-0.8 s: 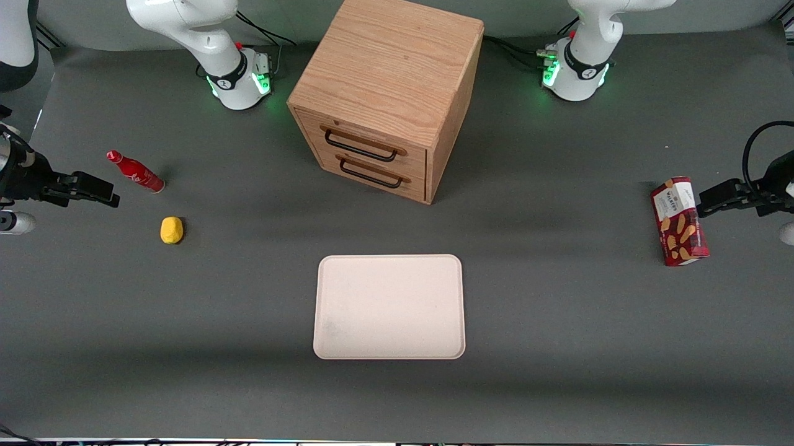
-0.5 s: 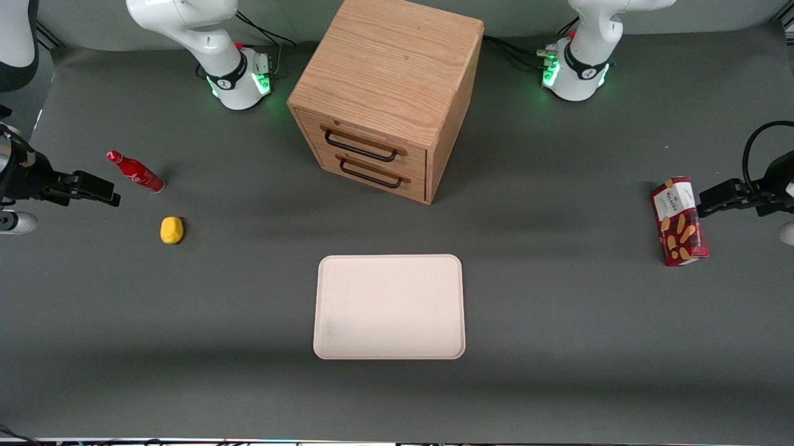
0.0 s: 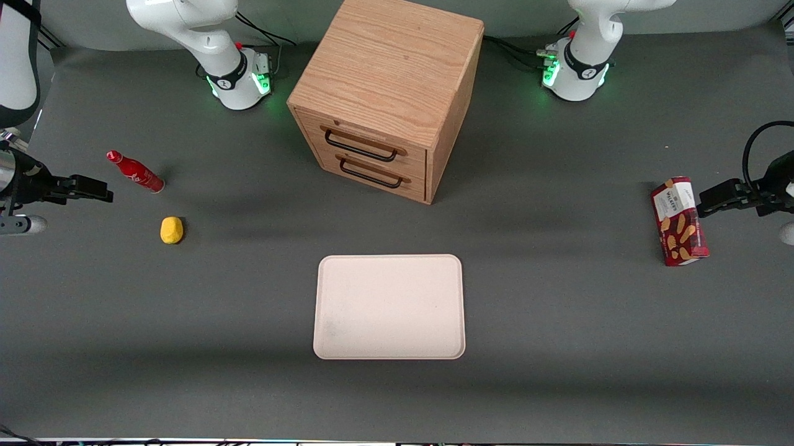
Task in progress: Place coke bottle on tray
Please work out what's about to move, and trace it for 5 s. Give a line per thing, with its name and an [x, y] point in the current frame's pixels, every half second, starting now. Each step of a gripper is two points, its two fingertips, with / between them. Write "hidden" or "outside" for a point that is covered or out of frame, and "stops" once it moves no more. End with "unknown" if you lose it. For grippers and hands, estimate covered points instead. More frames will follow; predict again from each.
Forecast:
red coke bottle: [138, 172] [138, 172] [138, 172] [138, 172] [138, 172] [138, 172] [137, 173] [136, 175] [118, 176] [92, 188] [106, 220]
gripper: [69, 201]/[112, 199] [71, 177]/[109, 169] [104, 173]/[136, 163] [92, 165]/[125, 157] [102, 166]/[134, 157] [104, 165]/[132, 157] [114, 164]/[128, 161] [116, 164]/[126, 161] [95, 166]/[107, 163] [58, 178]/[73, 174] [62, 213]/[79, 207]

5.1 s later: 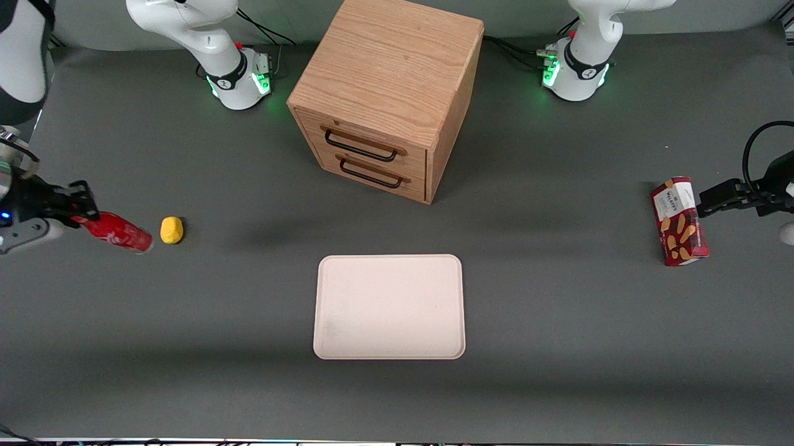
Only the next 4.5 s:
red coke bottle: [114, 230] [226, 272] [293, 309] [312, 317] [326, 321] [328, 324] [330, 331] stops
gripper: [82, 224]/[99, 218] [196, 264]/[211, 259] [270, 302]/[283, 298] [295, 310]/[307, 305] [311, 315]/[323, 311] [307, 319]/[326, 313] [293, 325]/[331, 313] [236, 298]/[276, 292] [160, 207]/[203, 206] [97, 163]/[139, 166]

